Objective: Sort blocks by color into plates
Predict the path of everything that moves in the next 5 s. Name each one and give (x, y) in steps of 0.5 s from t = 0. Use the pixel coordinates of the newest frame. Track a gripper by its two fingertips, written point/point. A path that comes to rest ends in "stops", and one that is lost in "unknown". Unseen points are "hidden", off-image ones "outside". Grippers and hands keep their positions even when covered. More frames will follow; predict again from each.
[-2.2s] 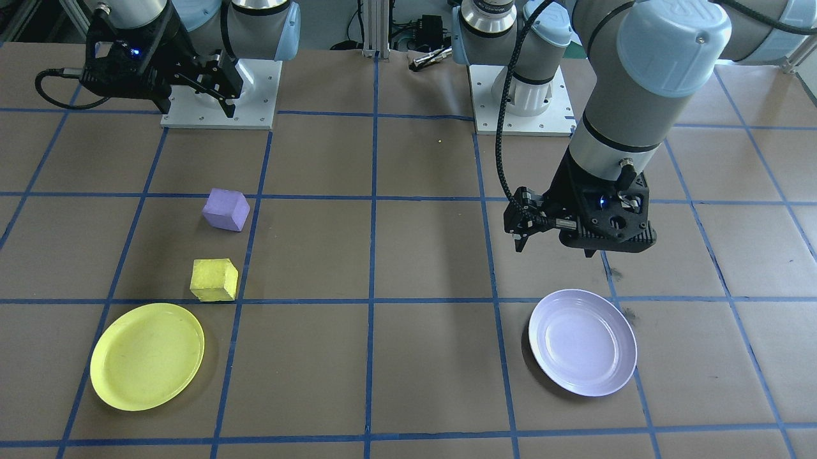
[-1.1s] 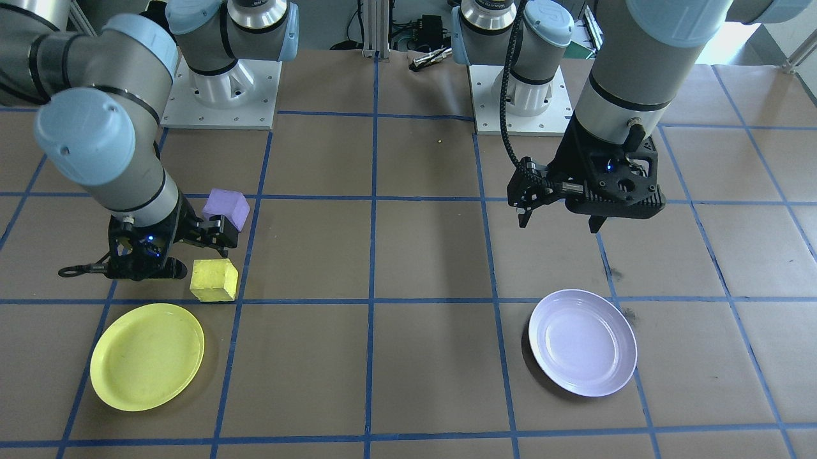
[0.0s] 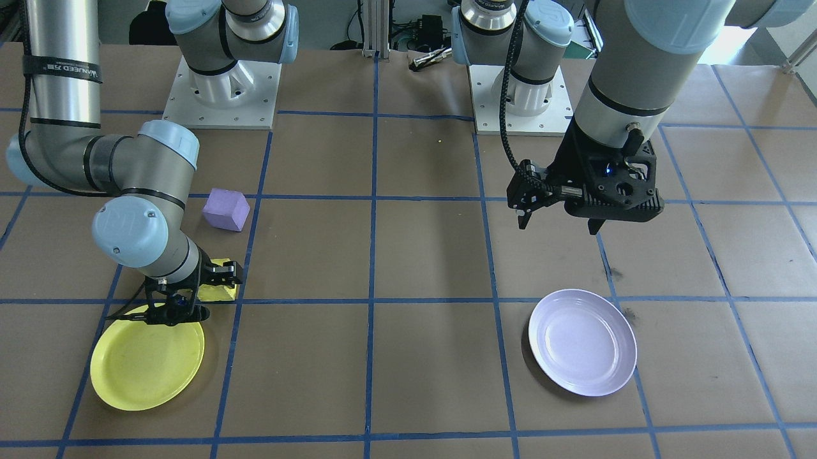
yellow block: (214, 279) (192, 303) (169, 328) (147, 351) stops
purple block: (226, 209) (226, 209) (226, 209) (226, 209) (226, 209) (226, 209) (226, 209) (226, 209) (254, 216) (327, 234) (401, 253)
left gripper: (194, 288)/(236, 279) (169, 312)/(212, 303) (145, 337)/(187, 327) (121, 359)/(164, 348) (112, 353)/(170, 326) (117, 335)/(183, 300) (151, 291)/(206, 266) (185, 247)/(230, 233) (235, 226)/(273, 218) (309, 243)/(347, 236) (384, 260)/(421, 254)

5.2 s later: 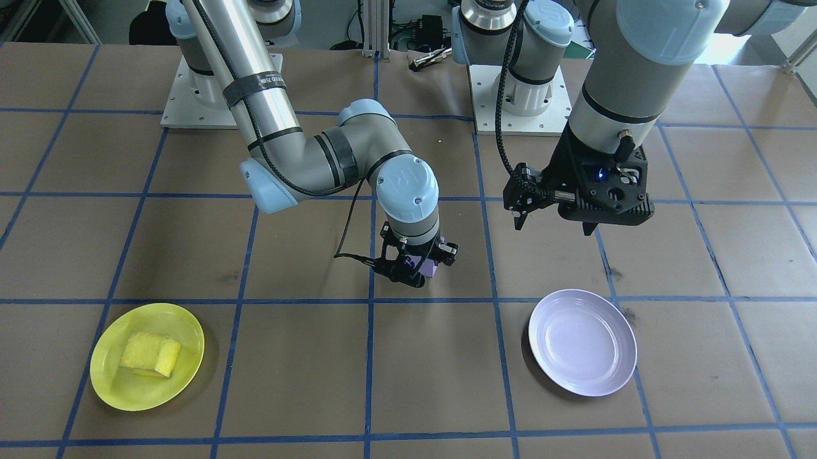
purple block: (425, 259) (425, 259) (425, 259) (425, 259) (425, 259) (425, 259) (425, 259) (425, 259) (425, 259) (425, 260) (446, 265)
left gripper: (408, 265)/(446, 260) (349, 263)/(393, 251) (290, 260)/(341, 241) (215, 217)/(276, 211) (171, 181)/(240, 186) (165, 176)/(236, 181) (158, 172)/(232, 177) stops
right gripper: (518, 229)/(588, 235) (505, 227)/(573, 235) (491, 224)/(557, 236) (461, 218)/(522, 233) (436, 220)/(490, 237) (425, 233)/(473, 247) (414, 245)/(456, 257) (410, 251)/(450, 263) (409, 255)/(446, 267) (410, 256)/(443, 268) (430, 260)/(464, 272)

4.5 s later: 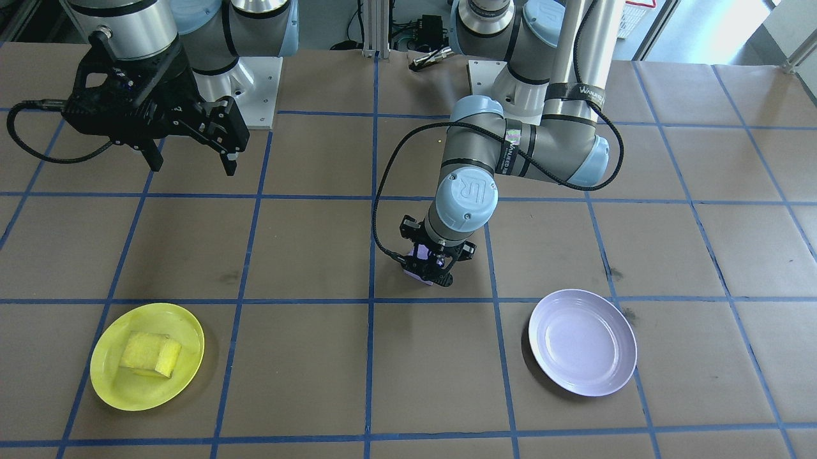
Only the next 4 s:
purple block: (425, 260) (448, 266) (492, 281) (563, 312) (564, 318) stops
right gripper: (410, 256)/(443, 268) (432, 261)/(467, 272) (475, 274)/(512, 286) (548, 301)/(590, 318) (560, 306)/(606, 334) (569, 307)/(621, 344) (551, 275)/(608, 301) (534, 243)/(596, 257) (518, 215)/(585, 219)

